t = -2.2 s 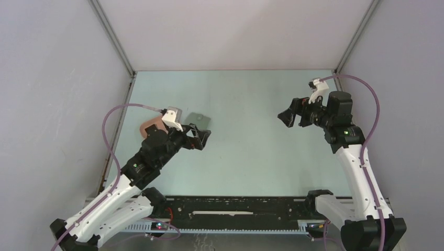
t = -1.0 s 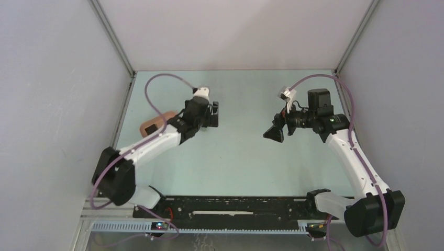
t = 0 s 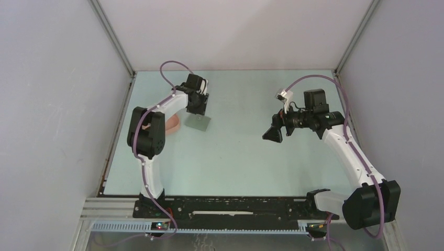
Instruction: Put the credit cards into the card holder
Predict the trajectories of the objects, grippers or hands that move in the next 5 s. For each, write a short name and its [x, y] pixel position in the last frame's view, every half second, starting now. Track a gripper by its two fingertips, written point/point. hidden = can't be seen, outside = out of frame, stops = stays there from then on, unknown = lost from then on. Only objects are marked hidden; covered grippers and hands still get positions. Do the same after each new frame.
green card holder: [198, 122] [198, 122] [198, 123] [205, 128] [229, 145] [233, 146] stops
robot's left gripper: [197, 113]/[204, 115] [198, 115]/[202, 116] [200, 116]/[201, 116] [208, 121]/[208, 121] [236, 139]/[237, 139] [229, 134]/[238, 137] [213, 146]/[221, 148] [208, 148]/[214, 149] [208, 149]/[215, 150] [210, 149]/[216, 150] [212, 151]/[218, 151]
robot's right gripper: [263, 136]/[271, 125] [263, 136]/[271, 125] [264, 136]/[272, 125] [265, 135]/[273, 125] [267, 135]/[275, 125] [268, 142]/[272, 127] [257, 157]/[251, 140] [238, 147]/[234, 138] [237, 146]/[233, 139] [236, 145]/[234, 140] [236, 144]/[235, 142]

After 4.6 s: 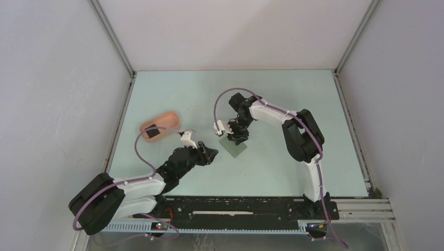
green card holder: [233, 146] [235, 150] [237, 155] stops
robot's left gripper: [210, 150]/[217, 150] [213, 152]/[219, 152] [218, 154]/[224, 153] [220, 155]/[228, 152] [217, 155]/[224, 153] [208, 154]/[218, 153] [214, 158]/[223, 157] [218, 156]/[229, 157] [227, 155]/[239, 157] stops
robot's right gripper: [236, 145]/[234, 140] [236, 145]/[235, 143] [238, 152]/[238, 152] [239, 153]/[238, 150] [242, 160]/[240, 153] [241, 157]/[241, 157] [243, 157]/[243, 157] [241, 153]/[241, 153] stops

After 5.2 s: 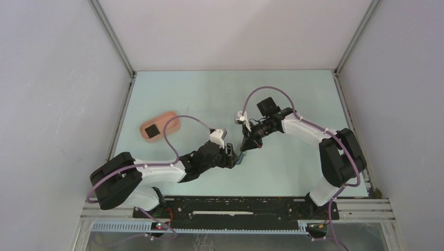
green card holder: [239, 157] [237, 154] [238, 152] [240, 150] [241, 150] [242, 150] [242, 150] [242, 150] [244, 151] stops
robot's left gripper: [228, 155]/[238, 158] [225, 155]/[233, 157] [227, 154]/[227, 154] [229, 154]/[229, 154] [230, 154]/[230, 154] [231, 157]/[231, 157] [225, 159]/[230, 157] [212, 144]/[224, 148] [228, 146]/[234, 149] [231, 143]/[237, 150] [231, 141]/[241, 148]
robot's right gripper: [241, 149]/[241, 149] [242, 149]/[242, 149] [244, 149]/[244, 149] [251, 150]/[251, 149] [252, 146]/[253, 138] [241, 147]/[241, 147] [236, 150]/[236, 150] [235, 148]/[236, 147] [236, 146]/[237, 146] [234, 144]/[234, 143] [250, 132]/[250, 130]

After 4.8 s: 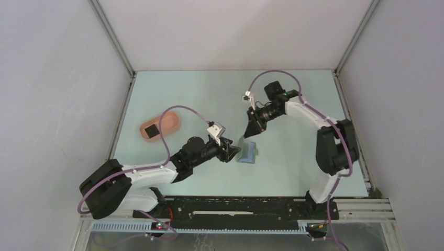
robot's left gripper: [233, 141]/[240, 148] [234, 145]/[247, 152] [244, 144]/[258, 151] [241, 149]/[248, 152] [236, 145]/[236, 145] [227, 149]/[227, 149] [227, 150]/[227, 150] [228, 152]/[228, 152] [221, 156]/[225, 155] [226, 159]/[229, 159] [226, 159]/[226, 159]
robot's right gripper: [244, 137]/[244, 136] [254, 129]/[255, 127] [259, 126]/[259, 125] [260, 126]/[261, 124] [258, 130]/[259, 128] [251, 148]/[251, 143] [248, 151]/[248, 151] [244, 153]/[244, 153] [233, 153]/[233, 153] stops

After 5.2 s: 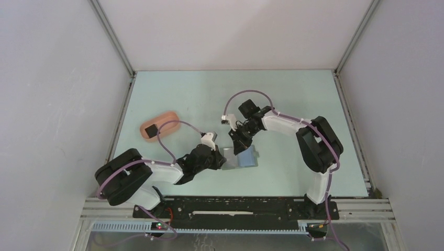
pink oval tray: [160, 126] [160, 126] [160, 126] [160, 126] [160, 126] [160, 126] [162, 128] [171, 129] [186, 132] [191, 133] [191, 133]
black credit card: [152, 130] [152, 130] [152, 130] hidden hidden hidden hidden [162, 132] [177, 133] [182, 134] [182, 134]
robot's left gripper: [225, 159]/[225, 159] [226, 157]/[226, 157] [228, 154]/[228, 154] [226, 153]/[226, 153] [206, 144]/[207, 144] [171, 126]/[182, 123] [172, 123]/[184, 120] [185, 124]/[191, 123] [208, 137]/[214, 137] [188, 122]/[201, 123] [176, 131]/[189, 135]
robot's right gripper: [235, 154]/[235, 153] [240, 138]/[241, 130] [236, 147]/[238, 144] [229, 151]/[229, 151] stops

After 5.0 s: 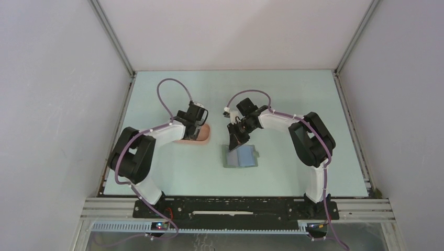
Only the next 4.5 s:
robot's left gripper: [176, 130]/[189, 134] [177, 126]/[188, 131] [181, 125]/[192, 129] [201, 127]/[201, 127] [212, 133]/[212, 133] [209, 127]/[214, 128] [182, 124]/[197, 128] [180, 123]/[195, 129] [185, 125]/[198, 129] [188, 126]/[198, 128]

